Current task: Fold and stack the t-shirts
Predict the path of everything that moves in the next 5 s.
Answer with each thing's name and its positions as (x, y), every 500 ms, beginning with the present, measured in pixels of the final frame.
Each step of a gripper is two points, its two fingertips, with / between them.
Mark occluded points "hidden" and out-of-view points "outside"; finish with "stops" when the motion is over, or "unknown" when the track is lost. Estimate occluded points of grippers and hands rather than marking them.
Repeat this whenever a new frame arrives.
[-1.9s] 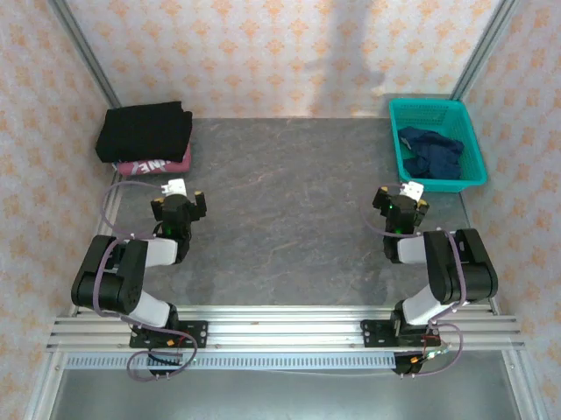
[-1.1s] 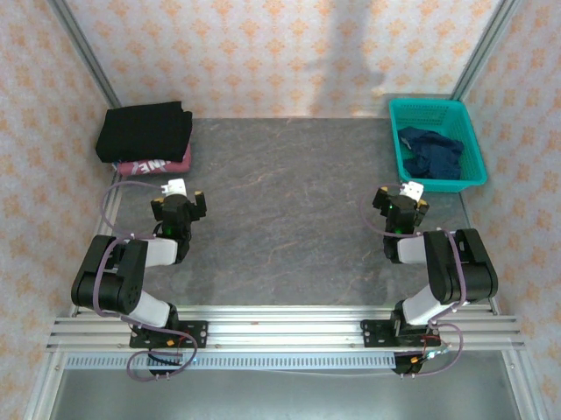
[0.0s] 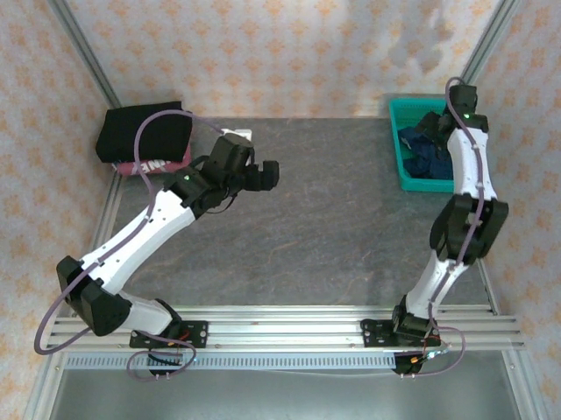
navy blue t-shirt: (431, 153) (425, 136) (413, 107) (381, 87) (301, 197) (294, 197) stops
robot's left gripper: (237, 165)/(272, 169) (217, 191)/(252, 192) (209, 195)/(243, 193) (212, 133)/(249, 129) (170, 190)/(206, 181) (211, 225)/(244, 218) (266, 208)/(290, 203) (297, 248)/(315, 245) (307, 243)/(313, 242) (300, 230)/(300, 230) (288, 225)/(296, 224)
robot's right gripper: (421, 131)/(448, 146) (428, 156)/(440, 163) (435, 138)/(435, 138) (403, 18)/(403, 18) (320, 169)/(336, 175) (348, 216)/(369, 224) (342, 190)/(360, 197) (342, 190)/(356, 196) (340, 188)/(352, 194) (339, 177)/(351, 182) (345, 180)/(345, 180)

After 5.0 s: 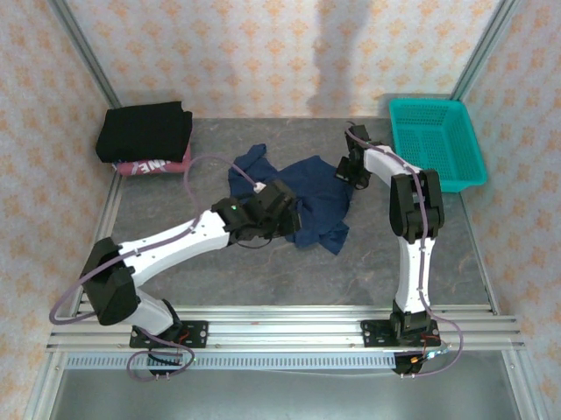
navy blue t-shirt: (294, 197) (294, 197) (294, 197) (293, 197) (292, 196) (289, 192) (298, 150) (300, 137) (267, 129) (234, 121) (279, 177)
robot's left gripper: (288, 225)/(297, 224) (293, 247)/(311, 247) (302, 243)/(304, 243) (298, 231)/(298, 231) (286, 225)/(286, 225) (222, 191)/(222, 191) (176, 107)/(176, 107) (168, 61)/(168, 61) (171, 38)/(171, 38) (169, 79)/(169, 79) (337, 236)/(361, 247)
robot's right gripper: (345, 180)/(346, 180) (363, 179)/(363, 179) (359, 185)/(365, 187) (346, 177)/(361, 180) (350, 180)/(351, 181) (377, 140)/(377, 140) (409, 69)/(409, 69) (443, 21)/(443, 22) (364, 24)/(364, 24) (345, 29)/(345, 29) (392, 135)/(404, 149)

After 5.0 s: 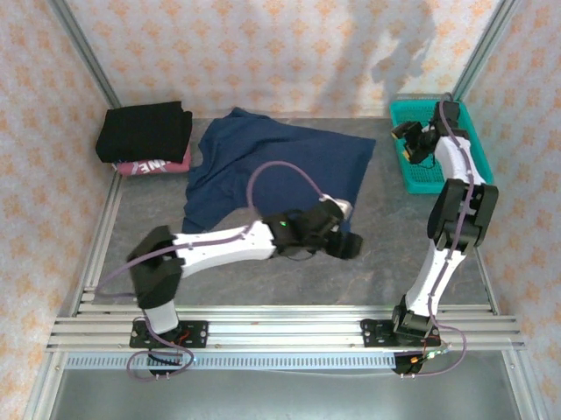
navy blue t-shirt: (279, 177) (282, 176) (282, 176) (282, 176) (282, 176) (283, 176) (287, 175) (289, 182) (290, 186) stops
robot's left gripper: (336, 235)/(360, 245) (240, 181)/(271, 177) (170, 251)/(193, 233) (168, 247)/(182, 227) (177, 245)/(185, 229) (180, 246)/(183, 241) (177, 201)/(177, 201) (190, 232)/(190, 232) (183, 265)/(202, 254) (191, 272)/(199, 252) (199, 269)/(202, 247)
robot's right gripper: (392, 135)/(403, 149) (369, 161)/(387, 173) (355, 236)/(370, 245) (355, 234)/(368, 243) (355, 232)/(367, 239) (358, 233)/(365, 237) (374, 228)/(374, 228) (386, 239)/(386, 239) stops

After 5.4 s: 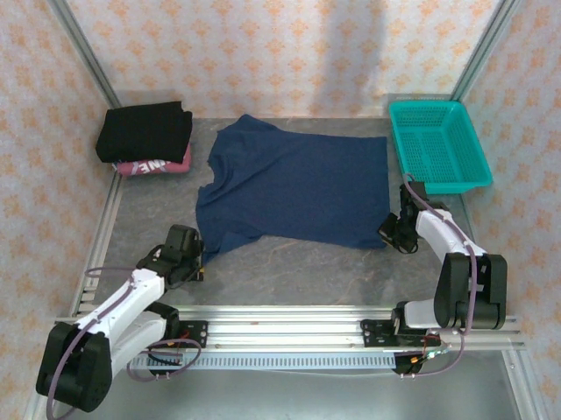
navy blue t-shirt: (290, 186) (289, 184) (278, 177) (279, 158) (293, 147) (277, 108) (275, 128) (285, 200) (280, 211) (281, 211) (284, 205)
robot's left gripper: (200, 267)/(202, 247) (193, 250)/(193, 250) (171, 201)/(171, 201) (137, 94)/(137, 94) (170, 24)/(170, 24) (164, 8)/(164, 8) (179, 124)/(179, 124) (169, 276)/(182, 250) (171, 272)/(193, 247) (194, 218)/(204, 212) (215, 214)/(217, 214)
robot's right gripper: (386, 241)/(386, 241) (388, 230)/(388, 230) (394, 193)/(394, 193) (412, 116)/(412, 116) (408, 60)/(408, 60) (419, 50)/(419, 50) (405, 137)/(405, 137) (396, 231)/(410, 247) (390, 227)/(402, 243) (366, 223)/(373, 230) (371, 212)/(372, 213)

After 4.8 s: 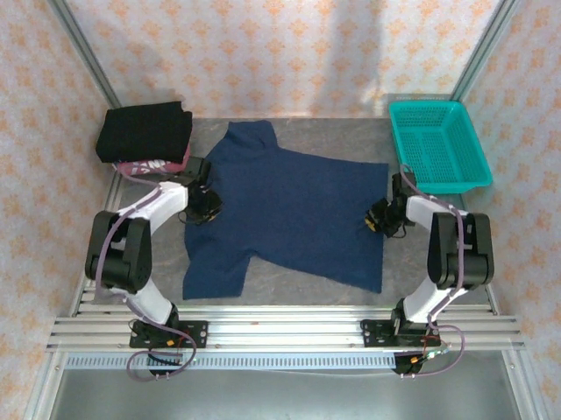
navy blue t-shirt: (281, 210) (288, 198) (288, 195) (288, 194) (288, 195) (287, 197) (285, 199) (286, 200) (287, 196) (288, 184) (289, 179)
robot's left gripper: (214, 213)/(216, 212) (219, 199)/(220, 198) (202, 190)/(222, 177) (186, 274)/(203, 261) (192, 284)/(202, 277) (196, 281)/(196, 281) (196, 280)/(196, 280) (196, 280)/(196, 280) (203, 252)/(203, 252) (202, 203)/(202, 203) (211, 171)/(211, 171)
robot's right gripper: (367, 223)/(369, 224) (371, 196)/(374, 199) (380, 188)/(395, 199) (388, 232)/(402, 245) (384, 244)/(397, 256) (380, 254)/(391, 265) (380, 257)/(389, 267) (386, 266)/(386, 267) (389, 253)/(389, 253) (396, 231)/(396, 231) (396, 222)/(396, 222)

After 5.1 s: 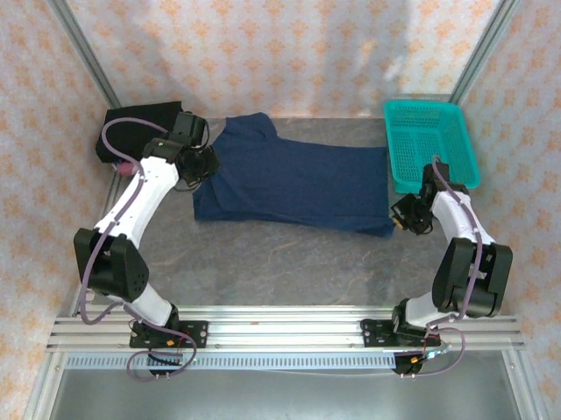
navy blue t-shirt: (289, 178) (290, 178) (290, 178) (290, 178) (290, 178) (288, 185) (285, 197) (283, 207) stops
robot's left gripper: (212, 169)/(212, 169) (218, 159)/(218, 159) (229, 151)/(229, 151) (207, 152)/(235, 138) (201, 216)/(220, 206) (206, 213)/(217, 206) (203, 216)/(204, 216) (190, 258)/(195, 255) (195, 236)/(211, 223) (219, 241)/(228, 233) (222, 233)/(227, 229)
robot's right gripper: (396, 222)/(396, 222) (396, 215)/(396, 215) (397, 210)/(397, 210) (396, 192)/(413, 206) (374, 229)/(389, 239) (379, 230)/(386, 235) (387, 235)/(387, 235) (390, 256)/(391, 257) (374, 225)/(394, 239) (361, 218)/(385, 230) (359, 216)/(383, 228)

